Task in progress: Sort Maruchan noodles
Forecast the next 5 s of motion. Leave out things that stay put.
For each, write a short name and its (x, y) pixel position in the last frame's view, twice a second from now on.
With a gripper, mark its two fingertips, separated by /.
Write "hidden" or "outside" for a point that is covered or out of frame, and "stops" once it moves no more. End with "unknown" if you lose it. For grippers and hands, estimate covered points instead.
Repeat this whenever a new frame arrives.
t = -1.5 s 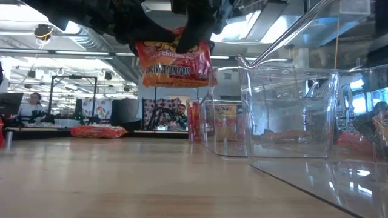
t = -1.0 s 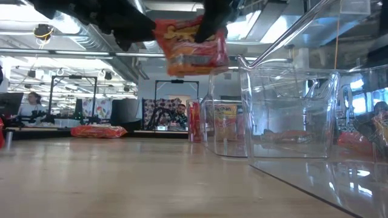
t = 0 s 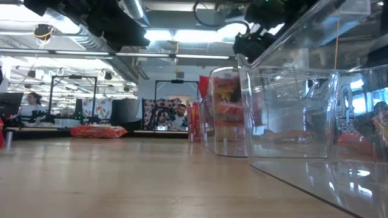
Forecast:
red-orange chicken noodle packet: (230, 101) (233, 109) (236, 117) (239, 123) (241, 121) (244, 120) (261, 137) (261, 137) (260, 136) (241, 108) (218, 73)
robot's left gripper: (150, 43)/(146, 35) (151, 42)/(148, 34) (151, 41)/(148, 32) (151, 41)/(148, 32) (151, 41)/(148, 33) (151, 41)/(148, 33) (151, 41)/(148, 33) (151, 43)/(148, 34) (151, 42)/(148, 34) (151, 42)/(148, 34) (154, 31)/(150, 23)
robot's right gripper: (231, 98)/(233, 100) (236, 115)/(237, 116) (234, 114)/(238, 117) (234, 102)/(240, 102) (232, 99)/(240, 98) (231, 84)/(238, 87) (234, 79)/(237, 86) (245, 103)/(241, 107) (243, 128)/(241, 128) (242, 100)/(242, 100) (218, 30)/(218, 31)

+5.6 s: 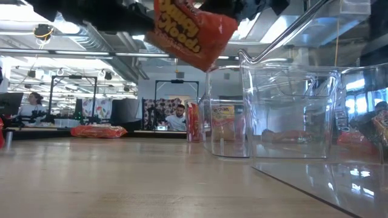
red-orange chicken noodle packet: (191, 31) (189, 19) (187, 13) (185, 38) (185, 56) (185, 55) (185, 53) (212, 55) (235, 85) (238, 111) (238, 121)
robot's left gripper: (166, 30)/(155, 26) (171, 30)/(162, 26) (167, 25)/(165, 24) (167, 38)/(166, 38) (165, 63)/(165, 63) (164, 62)/(165, 62) (162, 60)/(162, 57) (155, 56)/(153, 48) (144, 68)/(142, 61) stops
robot's right gripper: (185, 19)/(185, 19) (180, 13)/(180, 13) (177, 2)/(177, 10) outside/(206, 11) (202, 9)/(203, 19) (183, 45)/(186, 48) (184, 59)/(185, 60) (215, 45)/(215, 45) (235, 85)/(235, 85) (238, 112)/(237, 112) (236, 113)/(236, 114)

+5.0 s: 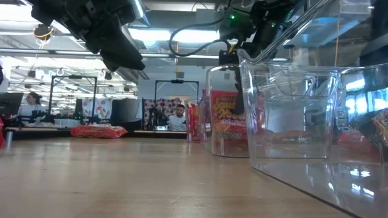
red-orange spicy chicken noodle packet: (1, 133) (1, 133) (1, 133) (1, 133) (1, 133) (1, 133) (1, 133) (5, 121) (8, 105) (8, 79) (43, 40)
robot's left gripper: (144, 68)/(142, 61) (144, 68)/(142, 61) (144, 68)/(142, 61) (142, 66)/(139, 58) (91, 41)/(77, 23) outside outside outside outside outside outside
robot's right gripper: (236, 113)/(236, 114) (230, 98)/(232, 98) (229, 95)/(231, 95) (207, 57)/(209, 62) outside/(176, 15) outside outside/(33, 71) outside outside outside outside

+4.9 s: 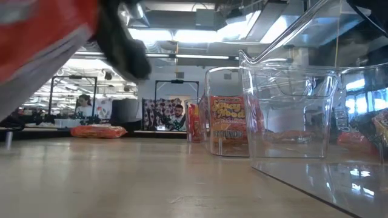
red-orange chicken noodle packet: (236, 124) (236, 124) (236, 124) (236, 124) (236, 124) (236, 124) (230, 124) stops
red-orange spicy chicken noodle packet: (27, 42) (106, 30) (184, 18) (221, 18) (236, 58) (246, 98) (241, 115) (236, 117) (235, 120) stops
clear plastic bin: (266, 113) (266, 113) (266, 113) (266, 113) (266, 113) (266, 113) (260, 112) stops
robot's left gripper: outside outside outside (78, 45)/(65, 31) (92, 55)/(82, 46) (96, 55)/(88, 47) (99, 56)/(92, 48) (101, 57)/(94, 49) (101, 57)/(94, 49) (101, 57)/(94, 49) (130, 78)/(131, 68)
robot's right gripper: outside outside (196, 3)/(197, 7) (221, 16)/(219, 18) (241, 56)/(239, 58) (247, 98)/(244, 99) (244, 114)/(240, 114) (235, 113)/(229, 109) (231, 110)/(225, 106) (237, 85)/(231, 83) (270, 58)/(263, 60)

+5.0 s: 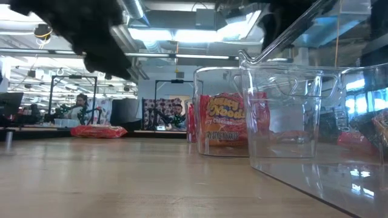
red-orange Saucy Noods packet: (98, 131) (98, 131) (99, 131) (103, 132) (100, 133) (81, 135) (78, 135) (78, 135) (89, 136) (93, 137) (93, 137)
robot's left gripper: (130, 78)/(131, 68) (117, 106)/(127, 103) (102, 123)/(114, 123) (106, 132)/(116, 134) (113, 133)/(112, 135) (114, 109)/(107, 108) (81, 98)/(86, 91) (97, 108)/(108, 100) (103, 130)/(104, 126) (99, 105)/(97, 96) (73, 130)/(81, 119)
robot's right gripper: (270, 58)/(263, 60) (270, 59)/(267, 64) (261, 66)/(259, 69) (262, 76)/(258, 79) (263, 76)/(259, 80) (261, 73)/(258, 78) (244, 54)/(243, 62) (215, 51)/(215, 59) (190, 53)/(191, 59) (156, 72)/(160, 76) (140, 94)/(144, 96)

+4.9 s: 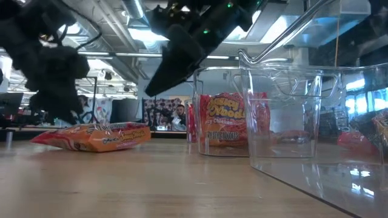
red-orange Saucy Noods packet: (93, 137) (93, 137) (91, 136) (89, 136) (89, 135) (96, 134) (105, 130) (117, 118) (138, 95) (171, 57) (195, 41)
robot's left gripper: (76, 124)/(82, 114) (73, 138)/(82, 123) (80, 140)/(90, 124) (75, 153)/(86, 137) (78, 154)/(88, 134) (99, 135)/(104, 121) (106, 125)/(106, 124) (114, 109)/(114, 108) (124, 79)/(124, 79) (157, 30)/(157, 30) (212, 28)/(212, 28)
robot's right gripper: (146, 91)/(150, 93) (127, 116)/(133, 116) (128, 126)/(134, 125) (128, 126)/(134, 125) (129, 127)/(135, 125) (130, 127)/(136, 125) (135, 115)/(141, 114) (185, 52)/(185, 59) (247, 19)/(242, 35) (312, 5)/(296, 25) (354, 31)/(333, 48)

